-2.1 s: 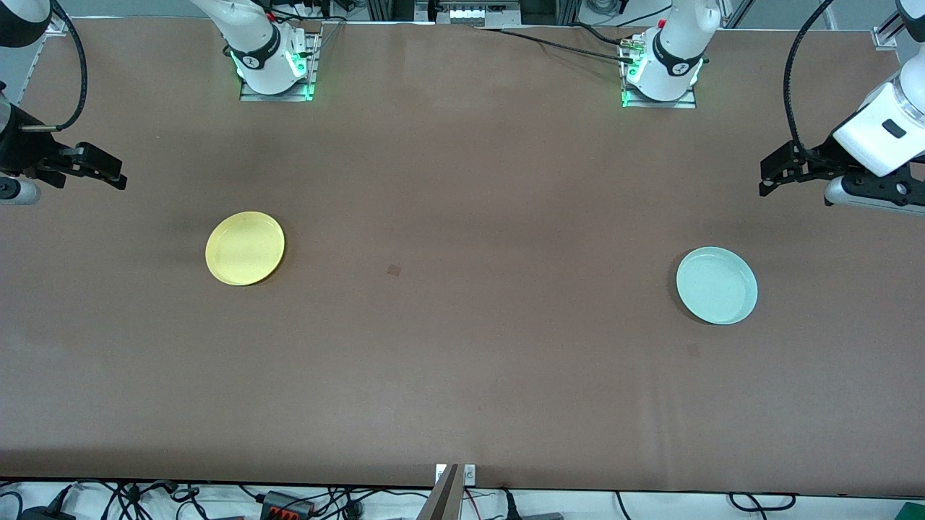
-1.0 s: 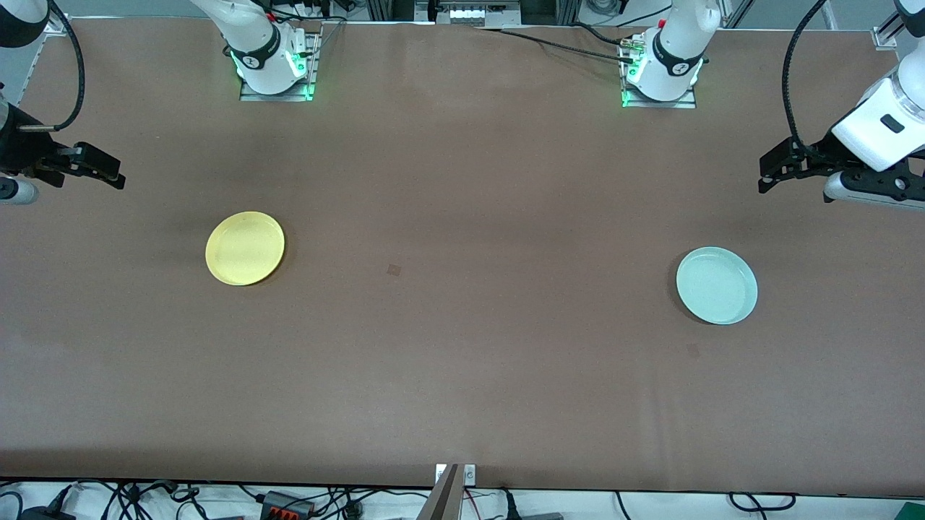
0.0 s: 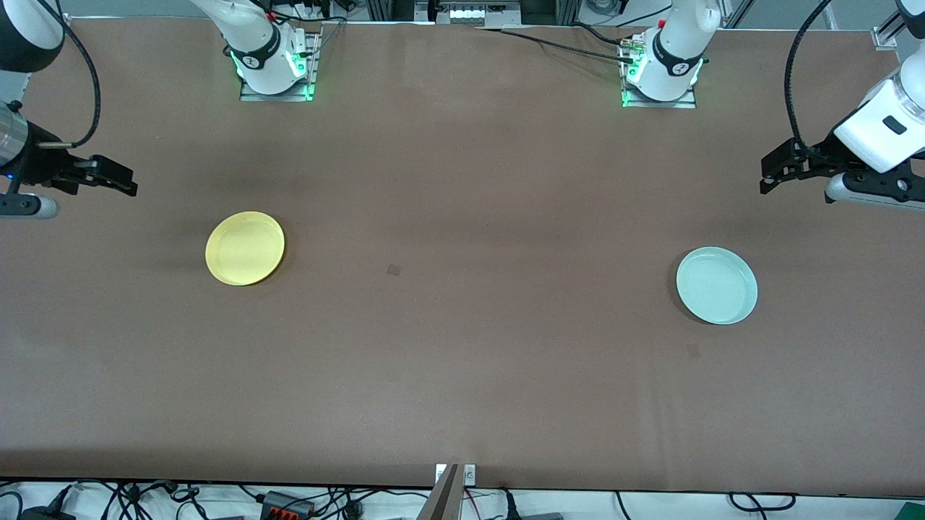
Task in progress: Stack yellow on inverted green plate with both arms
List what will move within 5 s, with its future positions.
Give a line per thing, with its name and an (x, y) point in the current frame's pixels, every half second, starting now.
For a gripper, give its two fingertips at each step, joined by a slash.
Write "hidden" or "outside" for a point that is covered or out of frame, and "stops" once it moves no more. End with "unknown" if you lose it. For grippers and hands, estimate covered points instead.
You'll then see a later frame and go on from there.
pale green plate: (717, 286) (717, 286) (717, 286) (717, 286) (717, 286) (717, 286) (717, 287) (711, 290) (686, 293) (613, 280) (578, 251)
robot's left gripper: (763, 189)/(823, 198) (751, 205)/(807, 213) (779, 231)/(830, 236) (787, 275)/(829, 281) (753, 284)/(786, 291) (743, 281)/(761, 286) (750, 285)/(751, 285) (757, 302)/(758, 302) (734, 303)/(735, 304) (655, 268)/(656, 268) (602, 233)/(603, 233)
robot's right gripper: (77, 189)/(131, 191) (92, 194)/(145, 194) (92, 195)/(146, 194) (93, 195)/(146, 195) (93, 195)/(146, 195) (103, 199)/(153, 200) (142, 224)/(186, 226) (162, 236)/(200, 240) (181, 242)/(216, 245) (194, 241)/(221, 244) (209, 239)/(212, 240)

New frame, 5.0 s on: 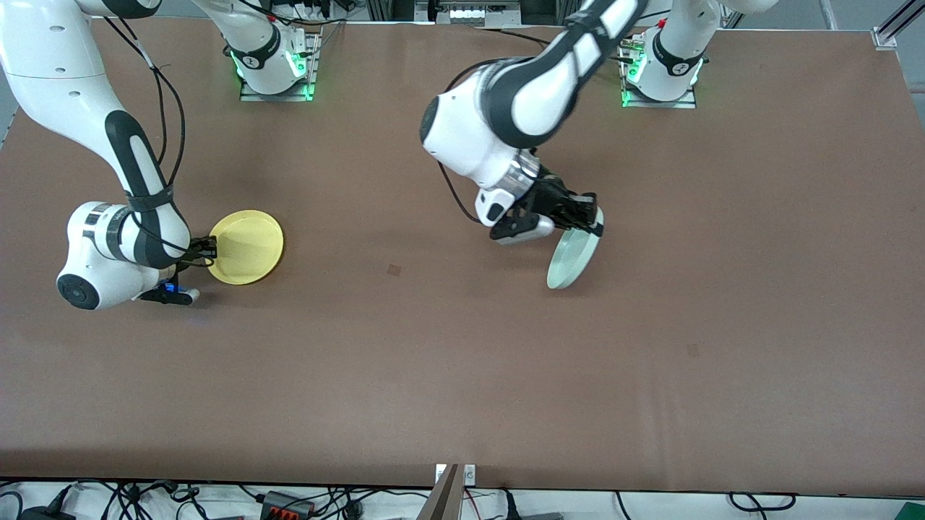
yellow plate: (246, 248) (233, 249) (243, 256) (264, 260) (264, 260) (256, 261) (282, 260) (319, 259) (436, 255) (485, 260) (503, 265)
pale green plate: (575, 248) (548, 251) (540, 257) (534, 259) (496, 257) (499, 262) stops
robot's left gripper: (598, 232)/(599, 232) (564, 234)/(565, 233) (555, 235)/(556, 235) (544, 235)/(545, 235) (491, 251)/(508, 245) (454, 265)/(491, 257) (459, 280)/(498, 271) (537, 295)/(582, 289) (639, 293)/(693, 298) (734, 260)/(791, 276) (760, 195)/(821, 208)
robot's right gripper: (209, 239)/(212, 239) (191, 236)/(192, 236) (197, 248)/(198, 248) (229, 249)/(230, 249) (225, 249)/(226, 249) (214, 250)/(215, 250) (216, 251)/(217, 251) (270, 250)/(271, 250) (396, 244)/(397, 244) (448, 244)/(449, 244) (469, 249)/(470, 249)

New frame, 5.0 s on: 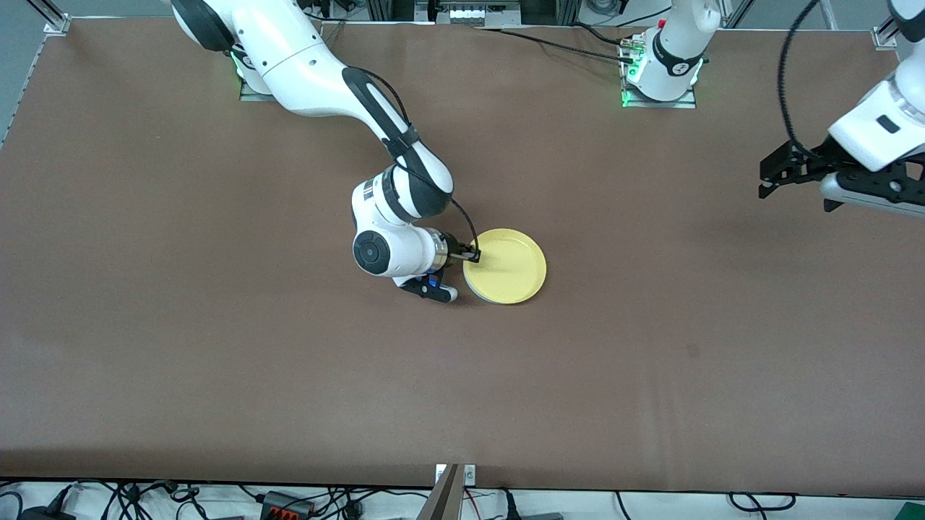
robot's left gripper: (762, 195)/(822, 207) (753, 180)/(812, 193) (753, 179)/(812, 192) (751, 182)/(810, 195) (749, 187)/(808, 200) stops
robot's right gripper: (469, 249)/(470, 249) (468, 250)/(470, 251) (458, 253)/(478, 261) (372, 256)/(411, 269) (293, 260)/(338, 270) (225, 255)/(272, 271) (168, 250)/(213, 270) (81, 238)/(130, 253) (32, 219)/(89, 227) (36, 208)/(96, 212) (51, 183)/(109, 184)

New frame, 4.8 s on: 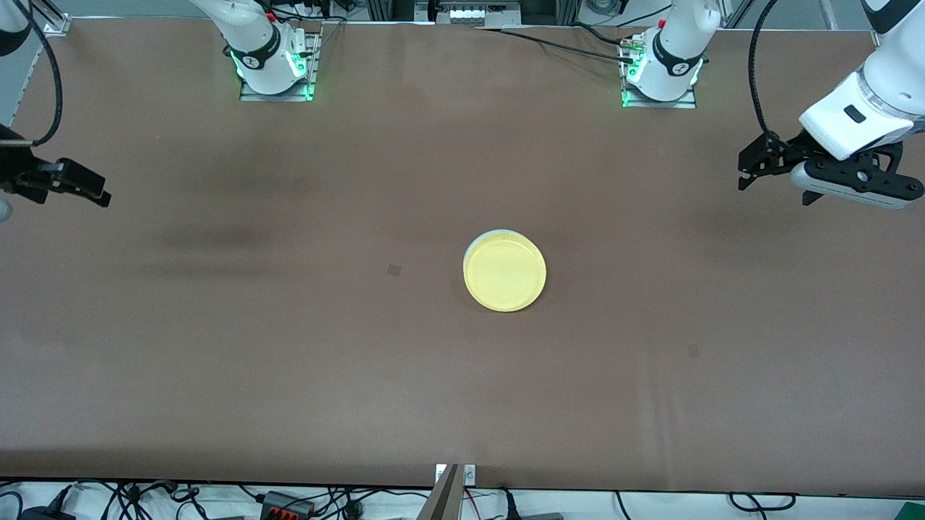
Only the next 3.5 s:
robot's right gripper: (46, 199)/(104, 202) (51, 178)/(109, 180) (52, 179)/(110, 181) (52, 179)/(110, 181) (54, 182)/(112, 183) (57, 185)/(114, 186) (54, 176)/(110, 178) (50, 165)/(106, 168)

